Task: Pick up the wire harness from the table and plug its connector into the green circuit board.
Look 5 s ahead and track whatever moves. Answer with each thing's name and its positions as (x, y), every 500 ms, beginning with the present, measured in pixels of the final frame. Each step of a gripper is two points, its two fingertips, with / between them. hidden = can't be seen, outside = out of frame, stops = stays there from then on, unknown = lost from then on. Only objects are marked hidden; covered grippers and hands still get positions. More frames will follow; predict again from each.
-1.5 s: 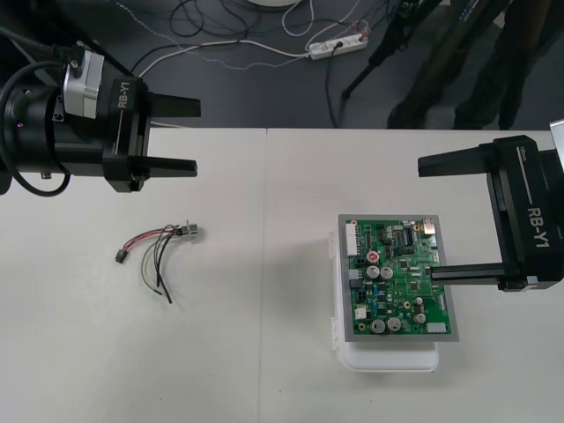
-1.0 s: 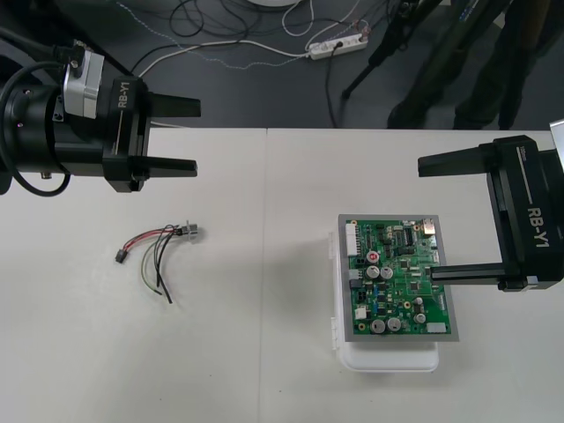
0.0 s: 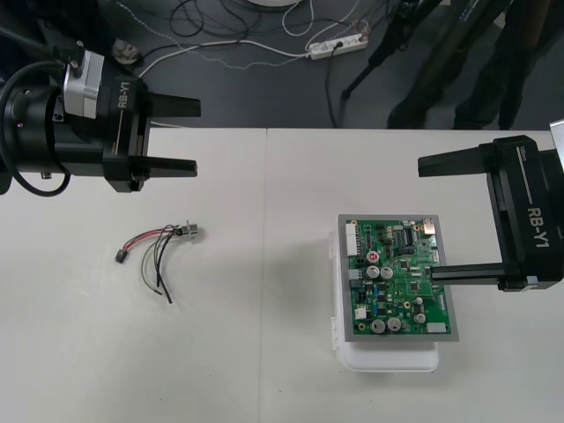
robot's left gripper: (194, 169)/(198, 118) (194, 169)/(198, 118) (194, 169)/(198, 118) (194, 169)/(198, 118) (194, 169)/(198, 118) (194, 169)/(198, 118) (193, 179)/(198, 129) (188, 191)/(194, 142) (160, 205)/(171, 156) (142, 234)/(173, 200) (145, 225)/(182, 223)
robot's right gripper: (428, 265)/(417, 171) (428, 265)/(417, 171) (419, 273)/(408, 181) (407, 277)/(395, 188) (419, 297)/(409, 202) (443, 291)/(439, 197) (416, 279)/(418, 192) (390, 304)/(385, 218) (383, 282)/(378, 200) (370, 285)/(363, 200) (358, 282)/(353, 198)

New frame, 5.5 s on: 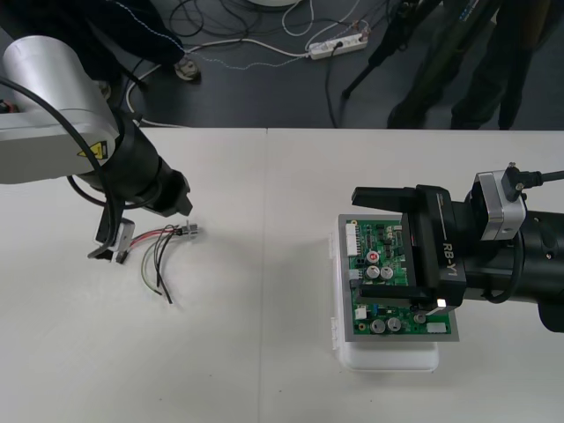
wire harness: (161, 249) (161, 249) (161, 249) (161, 249) (161, 249) (161, 249) (159, 249) (160, 248) (164, 246) (166, 237) (167, 224)
robot's left gripper: (143, 200)/(180, 214) (159, 175)/(183, 202) (167, 202)/(186, 231) (178, 218)/(192, 248) (177, 220)/(190, 250) (178, 221)/(191, 251) (178, 226)/(187, 248) (180, 232)/(185, 245) (180, 231)/(186, 243) (186, 211)/(194, 222) (180, 193)/(190, 201)

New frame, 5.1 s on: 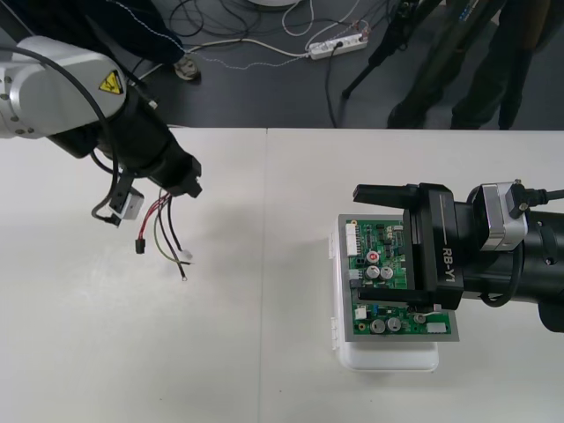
wire harness: (167, 221) (157, 221) (160, 228) (167, 227) (186, 198) (195, 186) (216, 222) (240, 267) (260, 296) (275, 308) (290, 312)
robot's left gripper: (180, 189)/(191, 196) (165, 186)/(176, 188) (144, 190)/(155, 180) (156, 197)/(161, 179) (173, 204)/(174, 180) (191, 241)/(192, 218) (204, 284)/(209, 258) (223, 348)/(233, 321) (241, 382)/(253, 360) (253, 401)/(264, 381) (261, 396)/(270, 386)
robot's right gripper: (354, 283)/(353, 194) (354, 283)/(353, 194) (354, 283)/(353, 194) (355, 282)/(354, 194) (359, 283)/(357, 194) (361, 283)/(357, 196) (362, 283)/(358, 196) (364, 283)/(358, 198) (364, 283)/(359, 198) (365, 283)/(359, 198) (393, 288)/(378, 201)

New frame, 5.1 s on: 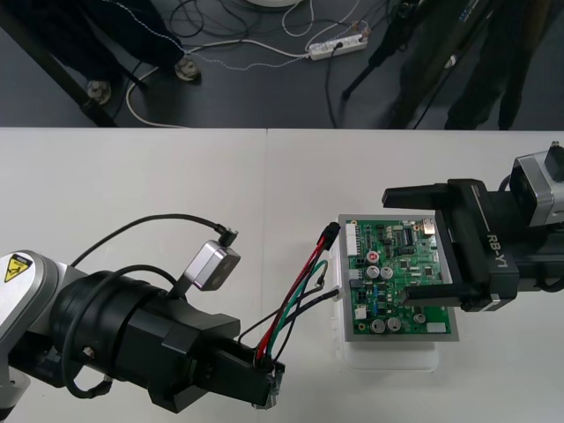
wire harness: (293, 313) (295, 310) (295, 305) (295, 300) (295, 297) (295, 297) (295, 297) (295, 297) (296, 299) (296, 299) (307, 292)
robot's left gripper: (262, 397)/(272, 387) (264, 396)/(274, 385) (267, 389)/(276, 379) (269, 382)/(278, 373) (270, 380)/(279, 371) (270, 380)/(279, 371) (270, 380)/(279, 371) (270, 380)/(279, 371) (270, 380)/(279, 371) (270, 380)/(279, 371) (263, 384)/(288, 350)
robot's right gripper: (399, 286)/(382, 200) (385, 255)/(357, 188) (378, 227)/(341, 171) (374, 218)/(331, 165) (366, 232)/(309, 183) (364, 245)/(298, 196) (365, 246)/(298, 196) (353, 237)/(307, 202) (335, 223)/(326, 216) (335, 224)/(327, 217) (337, 227)/(329, 220)

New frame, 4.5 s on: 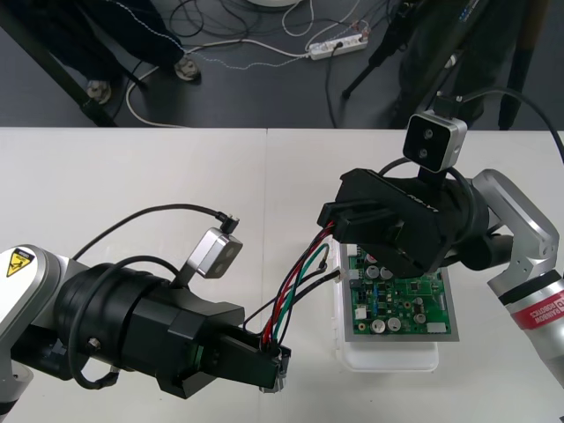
wire harness: (296, 299) (307, 292) (319, 285) (327, 259) (334, 229) (332, 217) (324, 218) (321, 212) (317, 205) (318, 206) (324, 207)
robot's left gripper: (270, 380)/(279, 371) (263, 384)/(288, 350) (256, 333)/(274, 305) (224, 258)/(240, 236) (219, 227)/(233, 193) (252, 230)/(266, 191) (267, 238)/(276, 179) (267, 227)/(278, 164) (279, 230)/(296, 162) (295, 237)/(316, 165) (302, 235)/(324, 163)
robot's right gripper: (335, 224)/(327, 217) (337, 227)/(329, 220) (365, 250)/(356, 241) (397, 247)/(389, 237) (372, 214)/(369, 204) (352, 193)/(352, 183) (341, 197)/(342, 187) (339, 189)/(339, 179) (335, 177)/(336, 166) (336, 179)/(337, 168) (345, 180)/(346, 169)

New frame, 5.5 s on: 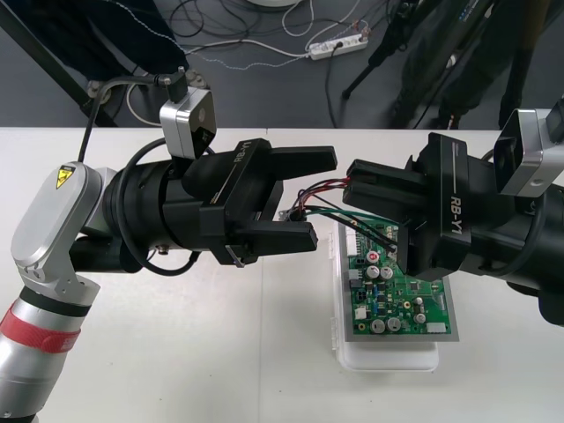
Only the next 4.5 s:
wire harness: (330, 208) (328, 209) (327, 209) (326, 211) (324, 213) (323, 216) (321, 218) stops
robot's left gripper: (309, 239)/(329, 169) (314, 235)/(332, 176) (317, 233)/(334, 175) (321, 217)/(330, 185) (323, 211)/(329, 188) (323, 209)/(329, 187) (330, 203)/(334, 187) (331, 193)/(331, 190) stops
robot's right gripper: (346, 183)/(348, 172) (343, 183)/(344, 173) (343, 183)/(344, 172) (342, 182)/(344, 171) (342, 181)/(343, 170) (341, 180)/(343, 169) (341, 180)/(343, 169) (341, 181)/(343, 170) (340, 188)/(343, 164) (332, 239)/(343, 145)

